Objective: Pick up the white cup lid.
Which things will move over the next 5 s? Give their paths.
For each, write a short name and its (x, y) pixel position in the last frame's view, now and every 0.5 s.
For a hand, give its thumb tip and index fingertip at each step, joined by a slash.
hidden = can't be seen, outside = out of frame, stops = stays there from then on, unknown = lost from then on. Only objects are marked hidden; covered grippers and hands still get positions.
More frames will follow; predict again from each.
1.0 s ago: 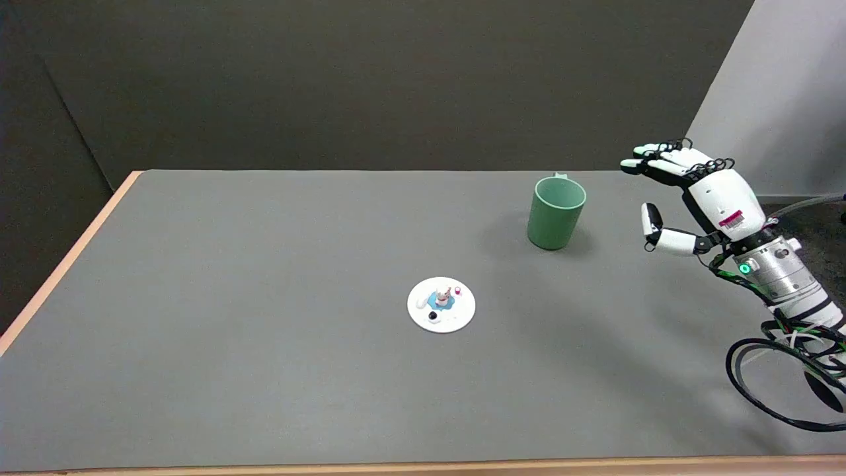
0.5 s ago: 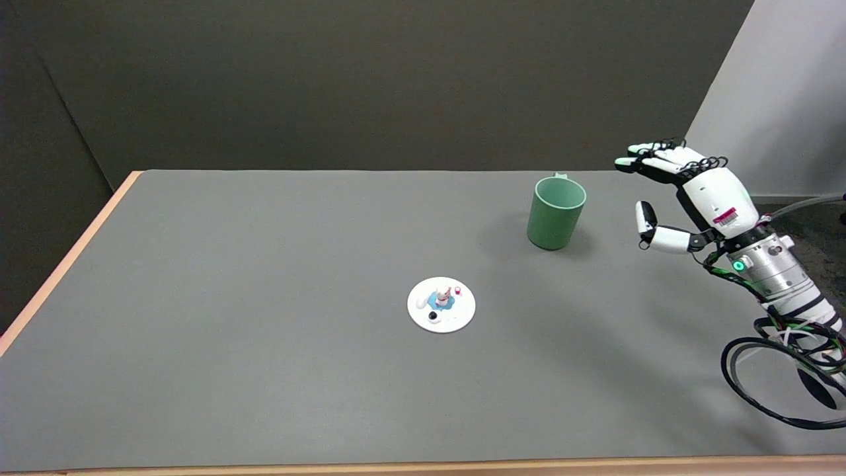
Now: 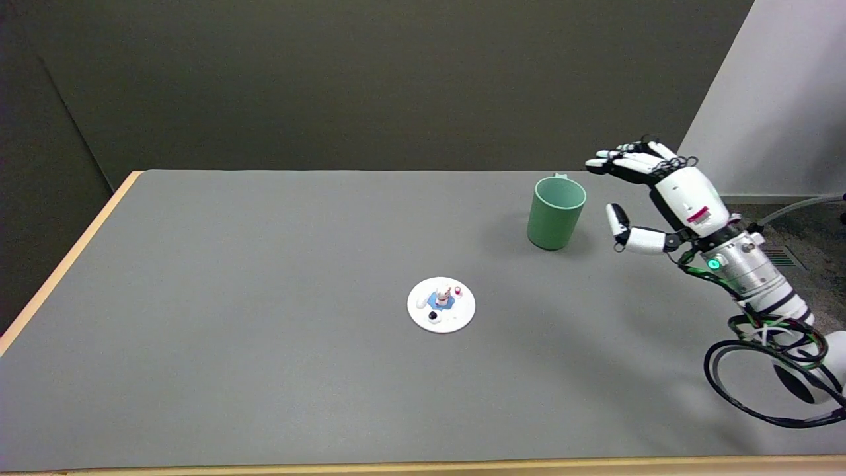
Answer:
white five-fingered robot hand: (612, 205)/(587, 164) (562, 209)/(534, 172) (505, 229)/(476, 190) (471, 250)/(435, 216) (462, 266)/(427, 234) (453, 282)/(418, 253) (448, 296)/(412, 270) (444, 305)/(410, 280) (443, 310)/(411, 283) (446, 307)/(415, 281) (448, 305)/(420, 284)

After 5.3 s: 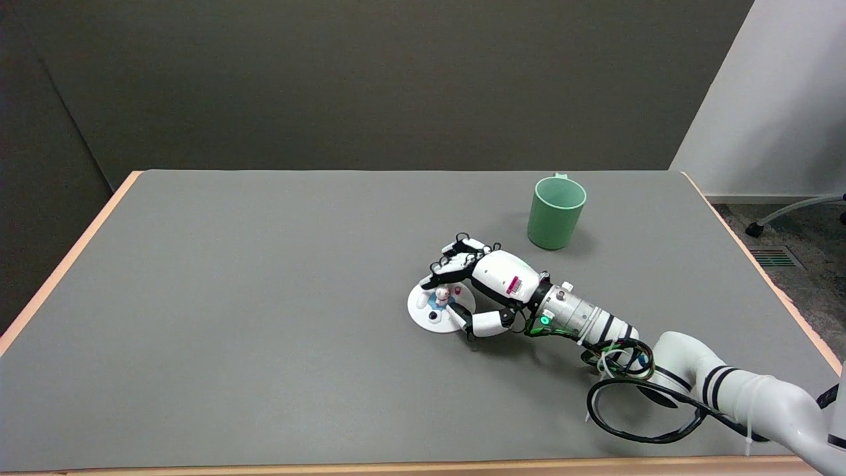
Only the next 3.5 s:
white round cup lid: (442, 304) (447, 306) (451, 308) (453, 307) (456, 307) (453, 303) (452, 297) (459, 283)
white five-fingered robot hand: (449, 304)/(423, 287) (447, 308)/(435, 299) (446, 309)/(442, 305) (447, 309)/(444, 305) (450, 307)/(446, 304) (449, 304)/(445, 299) (448, 298)/(444, 291) (455, 283)/(451, 276)

